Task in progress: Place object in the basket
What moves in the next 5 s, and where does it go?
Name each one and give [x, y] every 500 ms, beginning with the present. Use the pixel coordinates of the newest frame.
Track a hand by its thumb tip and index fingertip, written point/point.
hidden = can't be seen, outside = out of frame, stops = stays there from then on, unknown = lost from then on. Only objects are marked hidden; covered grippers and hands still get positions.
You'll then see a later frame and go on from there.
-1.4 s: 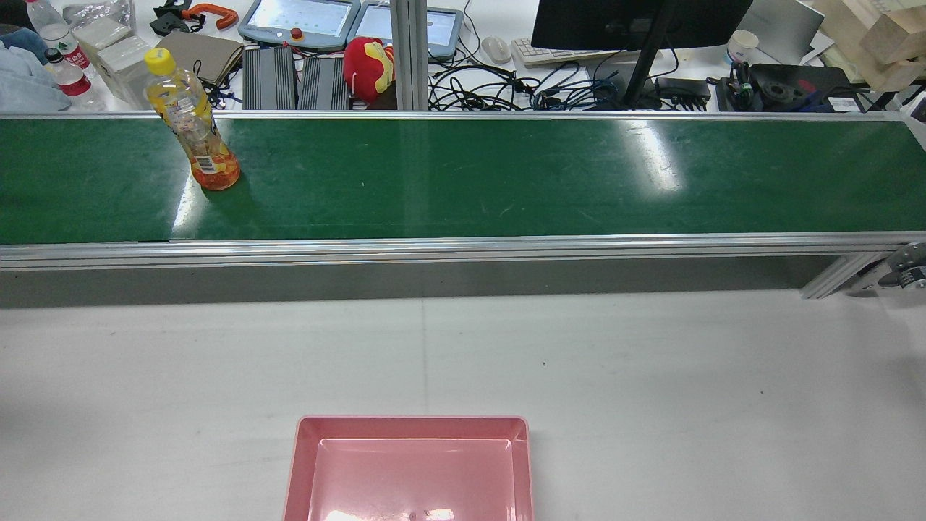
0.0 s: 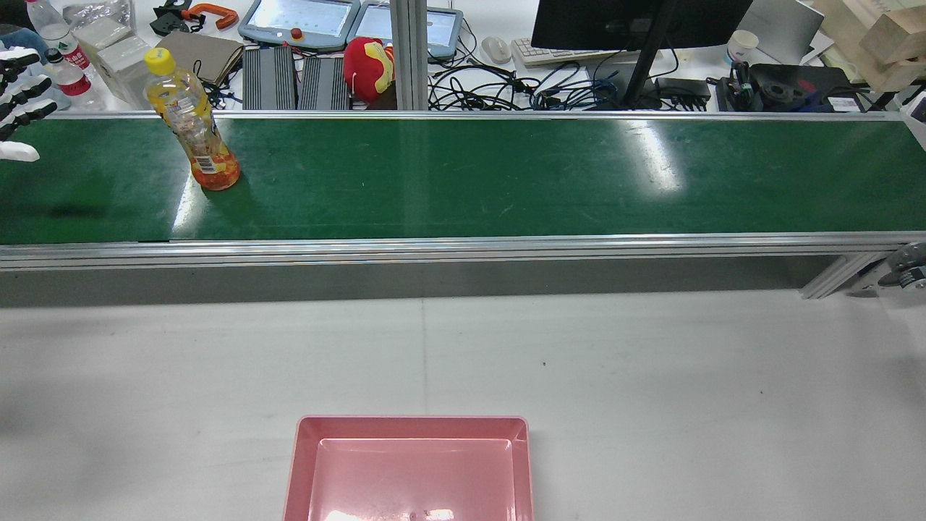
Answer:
yellow-capped plastic drink bottle: [192, 124] [192, 124] [192, 124] [192, 124] [193, 124] [193, 123] [193, 122] [178, 135] [182, 122] [271, 212] [329, 297]
five-fingered robot hand: [38, 155]/[38, 56] [101, 159]/[101, 61] [143, 153]/[142, 56] [176, 157]/[173, 63] [203, 161]/[195, 71] [214, 150]/[203, 64] [225, 139]/[210, 59] [200, 140]/[205, 94] [203, 129]/[212, 82] [287, 222]/[308, 166] [348, 314]/[366, 245]

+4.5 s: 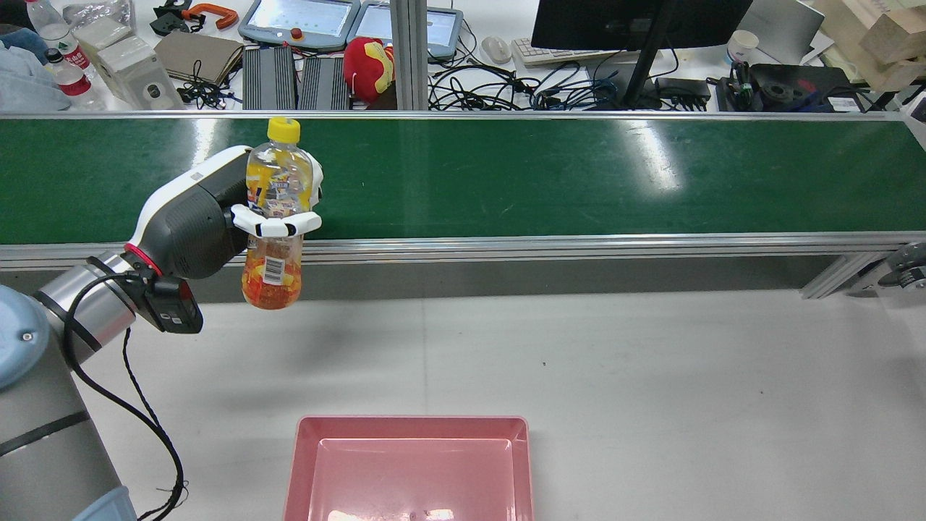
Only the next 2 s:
yellow-capped plastic drink bottle: [278, 219] [334, 303] [389, 387] [386, 400] [401, 493]
five-fingered robot hand: [294, 229]/[315, 172] [352, 321]/[371, 251] [411, 413]/[426, 330] [415, 429]/[445, 345] [399, 452]/[438, 352]

